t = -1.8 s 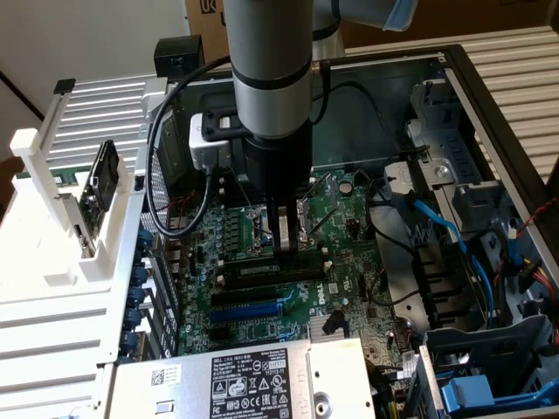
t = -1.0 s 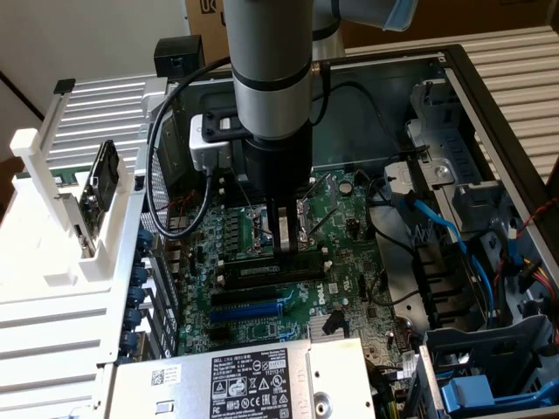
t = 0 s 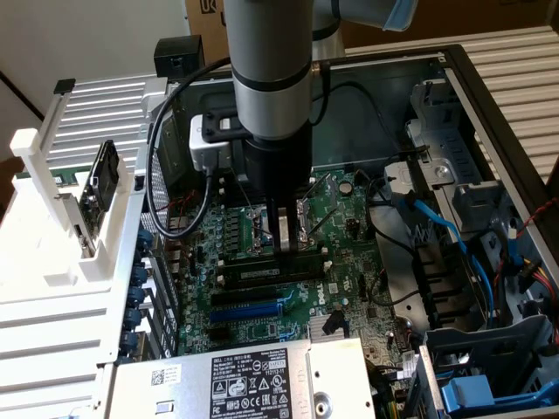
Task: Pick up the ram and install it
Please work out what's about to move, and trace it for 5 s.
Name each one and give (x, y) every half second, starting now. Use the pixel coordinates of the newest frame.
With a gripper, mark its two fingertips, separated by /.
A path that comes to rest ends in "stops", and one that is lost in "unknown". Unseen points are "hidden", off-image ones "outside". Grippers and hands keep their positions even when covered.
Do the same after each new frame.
black robot gripper: (286, 272)/(285, 259) (285, 269)/(283, 258) (283, 265)/(282, 256) (281, 261)/(280, 254) (279, 258)/(279, 253) stops

